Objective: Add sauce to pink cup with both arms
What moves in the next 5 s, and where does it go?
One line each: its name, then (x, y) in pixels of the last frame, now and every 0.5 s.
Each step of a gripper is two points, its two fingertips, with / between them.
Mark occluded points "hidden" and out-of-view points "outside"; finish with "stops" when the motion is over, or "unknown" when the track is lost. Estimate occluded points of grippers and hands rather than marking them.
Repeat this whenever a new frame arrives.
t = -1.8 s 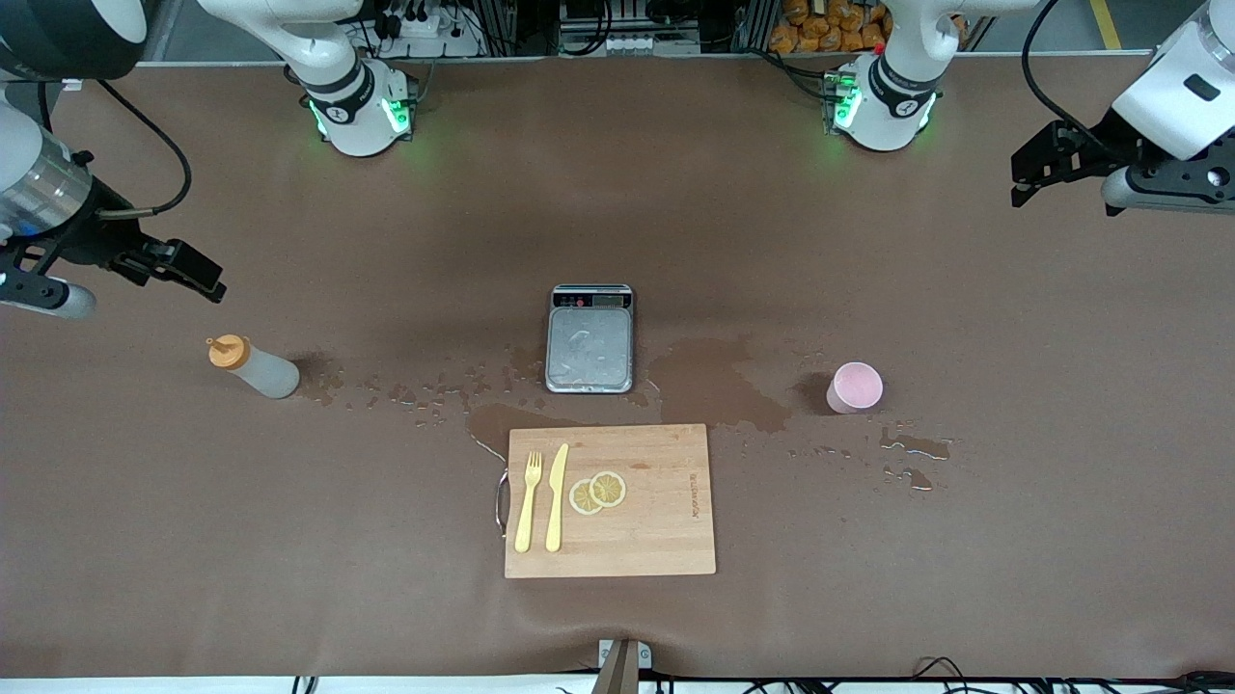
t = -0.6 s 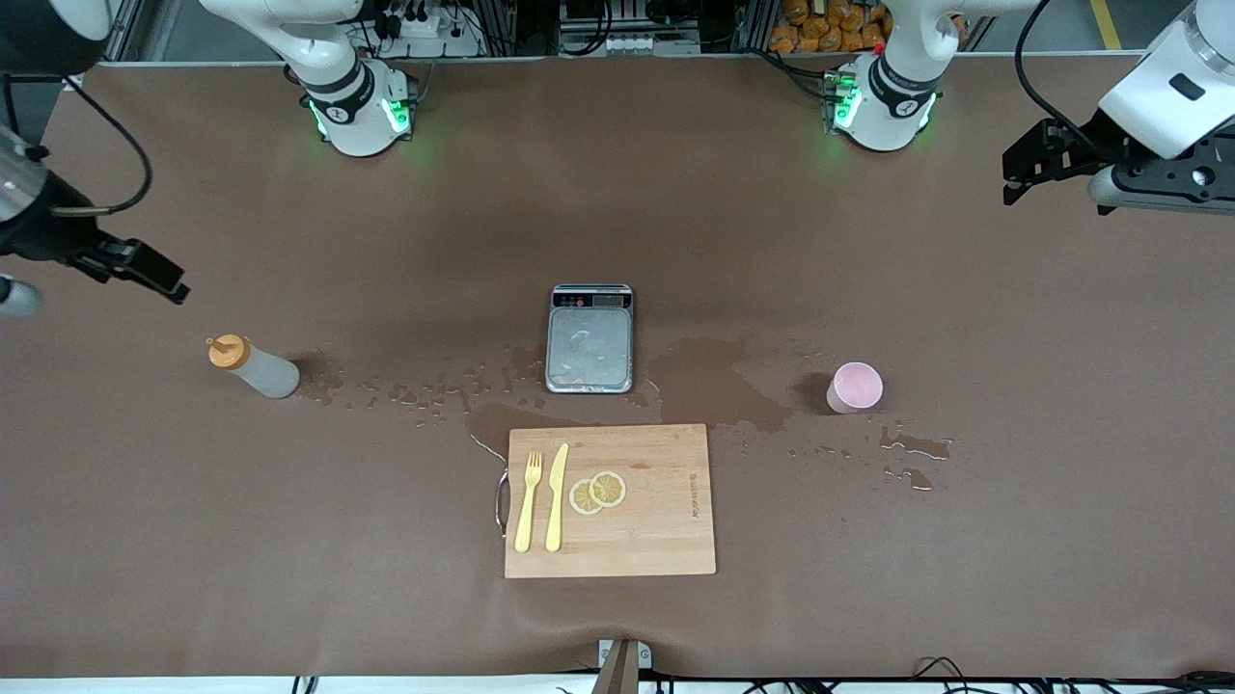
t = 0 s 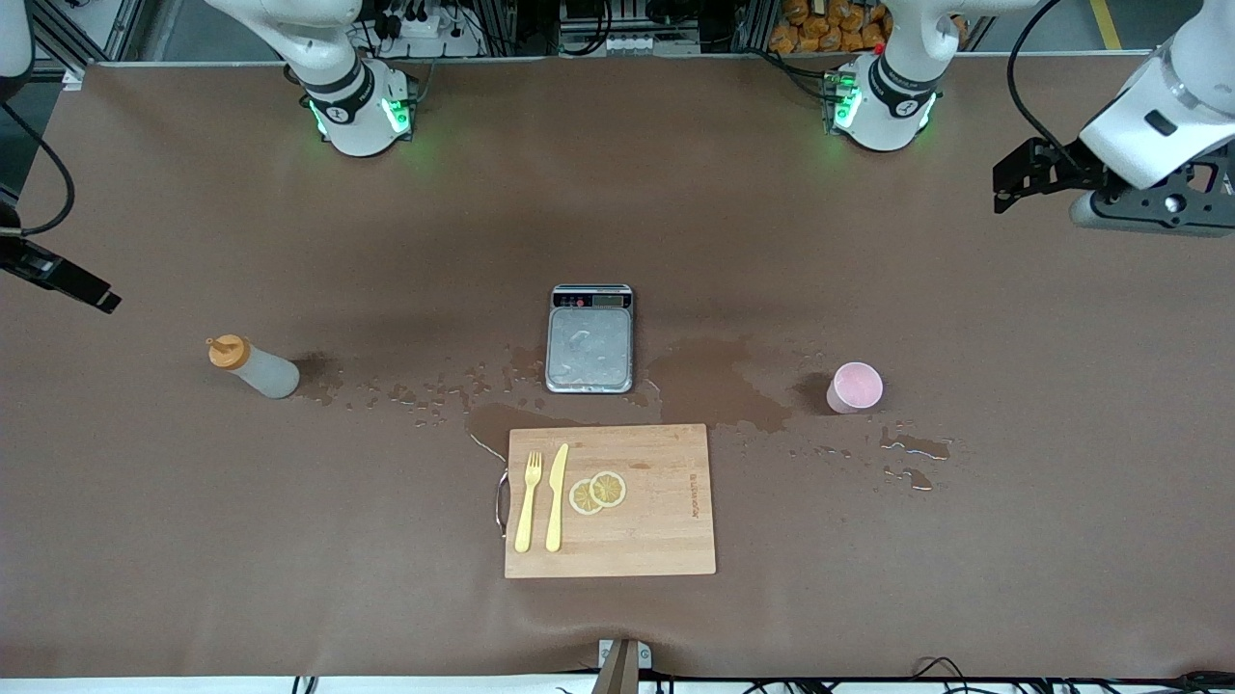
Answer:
pink cup: (855, 387) (855, 387) (855, 387) (855, 387) (855, 387) (855, 387) (854, 387) (853, 386) (846, 383) (834, 377) (786, 358)
robot's left gripper: (1003, 205)/(1090, 210) (968, 248)/(1045, 254) (935, 303)/(1004, 309) (917, 344)/(980, 349) (883, 368)/(941, 375) (867, 380)/(923, 388) (864, 378)/(917, 385) (879, 378)/(895, 380) (885, 381)/(887, 382) (881, 376)/(883, 376) (819, 357)/(821, 357)
robot's right gripper: (48, 278)/(112, 305) (27, 260)/(86, 293) (58, 269)/(89, 312) (78, 291)/(94, 336) (123, 318)/(121, 364) (173, 336)/(163, 384) (199, 347)/(184, 397) (217, 346)/(206, 396) (245, 346)/(238, 394) (261, 349)/(256, 395) (269, 356)/(267, 381)

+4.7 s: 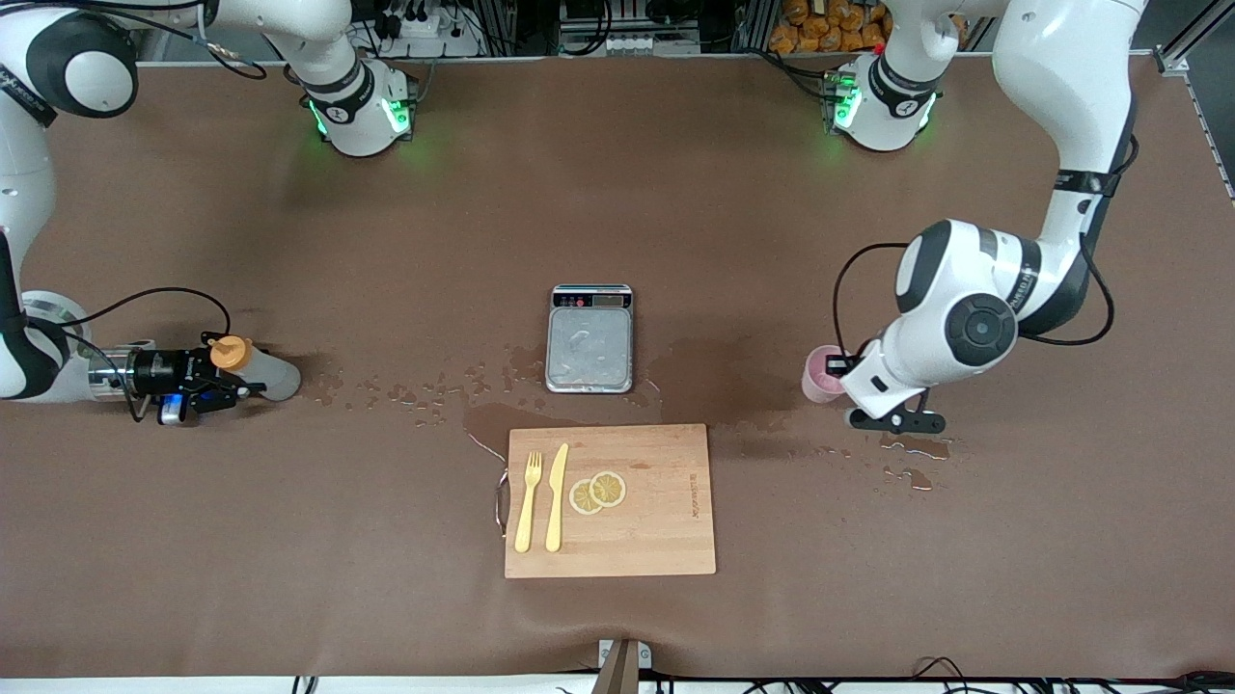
pink cup: (828, 374) (749, 344) (670, 314) (623, 313) (600, 320) (587, 326) stops
squeeze bottle with orange cap: (259, 368) (262, 371) (264, 374) (263, 384) (282, 381) (302, 374) (325, 373) (360, 370) (395, 348) (433, 319) hidden
robot's left gripper: (858, 368)/(860, 368) (776, 341)/(779, 341) (698, 304)/(700, 303) (652, 300)/(654, 299) (627, 309)/(629, 308) (613, 312)/(614, 311) (612, 315)/(614, 314) (597, 328)/(626, 316) (595, 338)/(644, 315) (684, 349)/(742, 332) (790, 372)/(855, 365)
robot's right gripper: (268, 355)/(264, 386) (271, 358)/(269, 379) (271, 366)/(270, 386) (268, 374)/(271, 396) (281, 370)/(290, 392) (299, 363)/(310, 385) (317, 360)/(328, 382) (338, 358)/(346, 381) (374, 332)/(379, 356) (412, 301)/(412, 326) (429, 283)/(427, 306)

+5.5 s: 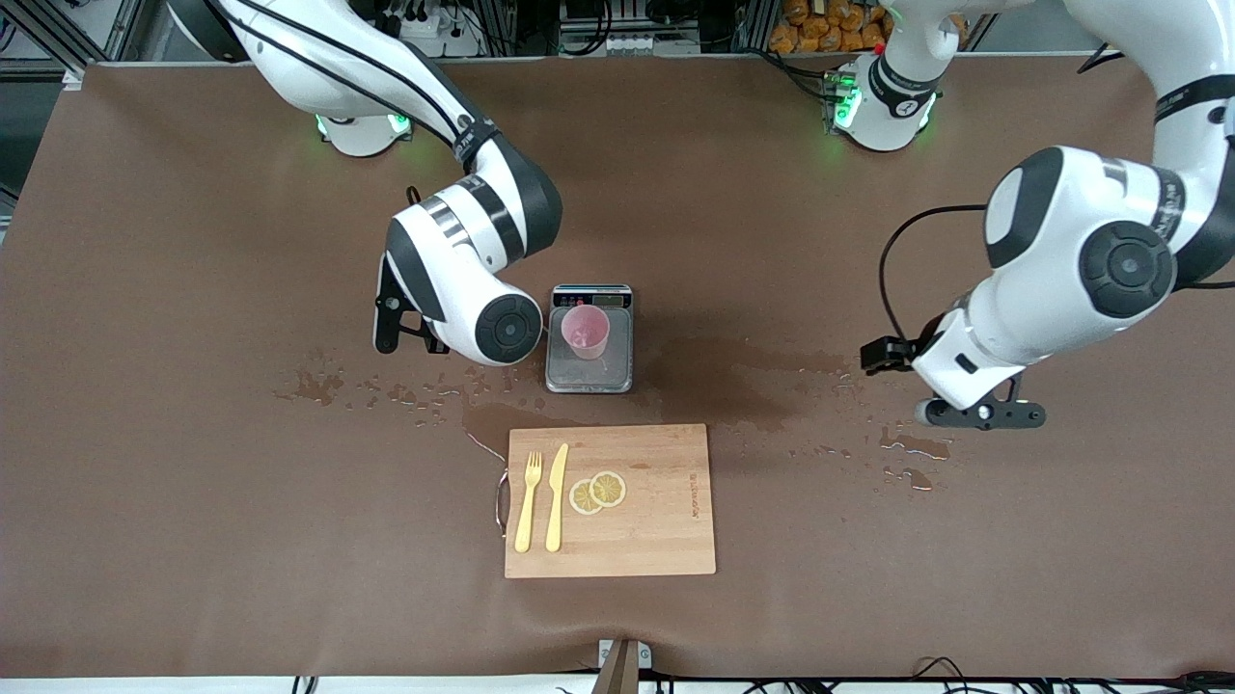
squeeze bottle with orange cap: hidden hidden (421, 320) (345, 332) (273, 336) (250, 343) (252, 347) (259, 349) stops
robot's left gripper: (876, 365)/(944, 366) (919, 335)/(992, 340) (951, 289)/(1032, 291) (973, 249)/(1058, 249) (997, 233)/(1085, 231) (1012, 230)/(1101, 231) stops
robot's right gripper: (427, 285)/(425, 307) (422, 288)/(419, 310) (397, 304)/(398, 326) (334, 317)/(341, 340) (272, 324)/(282, 346) (251, 333)/(260, 353) (253, 338)/(261, 356) (261, 340)/(269, 357) (259, 342)/(264, 359) (272, 342)/(277, 358) (258, 335)/(269, 374)

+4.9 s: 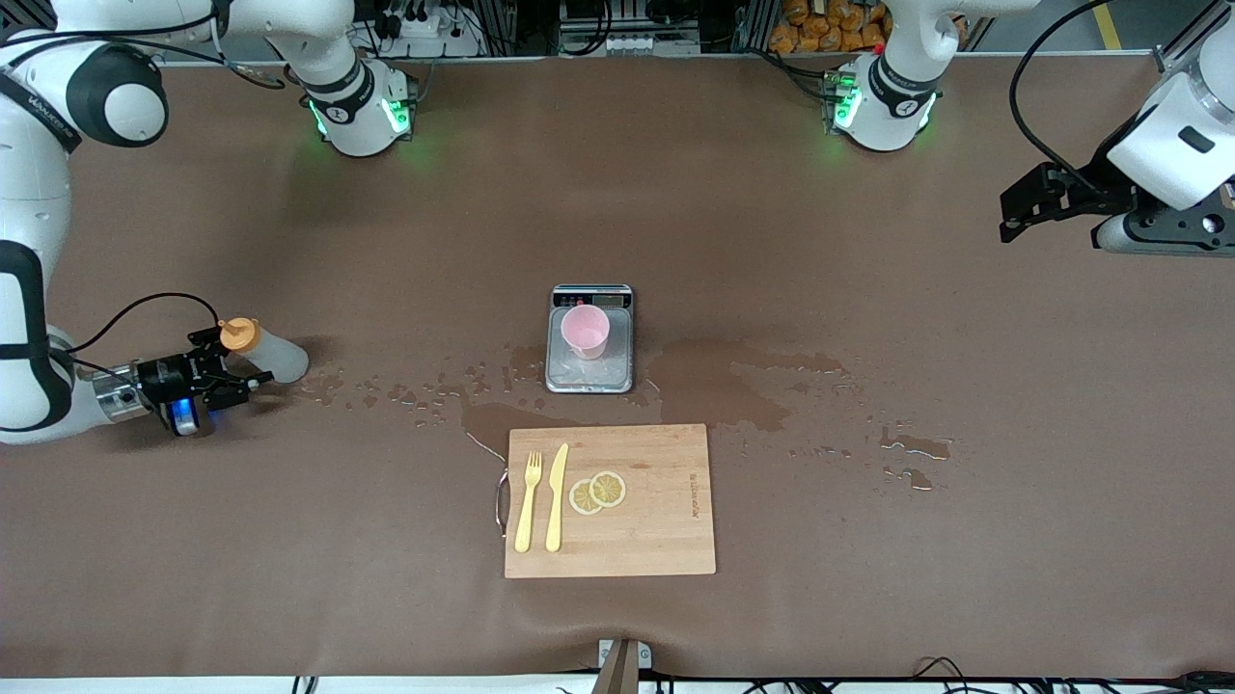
robot's right gripper: (261, 335)/(271, 372) (218, 342)/(229, 385) (164, 323)/(181, 366) (145, 295)/(184, 333) (188, 267)/(242, 303) (220, 264)/(283, 290) (181, 245)/(245, 263) (146, 258)/(214, 278) (135, 267)/(205, 288) stops

